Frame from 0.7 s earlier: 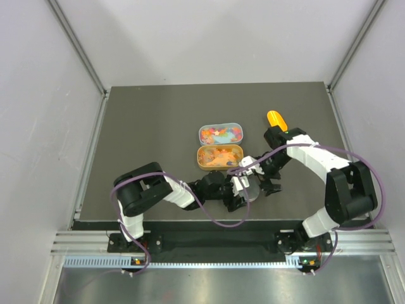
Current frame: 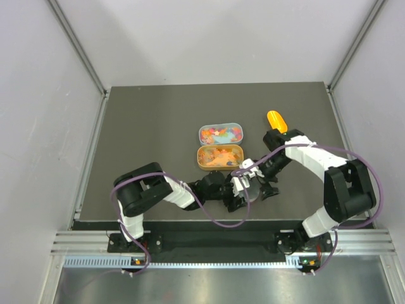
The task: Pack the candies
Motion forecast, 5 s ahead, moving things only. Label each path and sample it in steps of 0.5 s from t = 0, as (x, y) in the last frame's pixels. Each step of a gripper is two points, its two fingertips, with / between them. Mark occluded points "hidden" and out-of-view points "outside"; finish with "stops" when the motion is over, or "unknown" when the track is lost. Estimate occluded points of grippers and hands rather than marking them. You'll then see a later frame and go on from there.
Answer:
robot's left gripper: (241, 187)/(246, 204) (242, 189)/(247, 207) (241, 187)/(246, 205) (241, 187)/(246, 204) (241, 187)/(246, 204) (241, 187)/(246, 204) (241, 187)/(246, 204) (241, 188)/(246, 205) (242, 188)/(246, 205) (240, 184)/(247, 202) (232, 182)/(239, 201)
robot's right gripper: (261, 200)/(249, 181) (265, 205)/(254, 184) (268, 212)/(259, 191) (264, 199)/(256, 178) (257, 195)/(248, 175) (253, 199)/(242, 180) (254, 202)/(245, 182) (256, 203)/(248, 182) (259, 204)/(251, 182) (264, 211)/(255, 190) (265, 199)/(259, 177)

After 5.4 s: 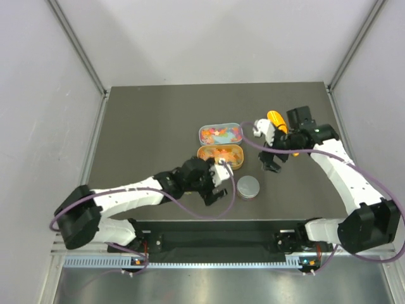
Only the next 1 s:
robot's left gripper: (213, 174)/(222, 195) (162, 121)/(184, 131) (130, 124)/(154, 125)
robot's right gripper: (262, 168)/(269, 147) (282, 134)/(306, 123) (303, 139)/(331, 136)

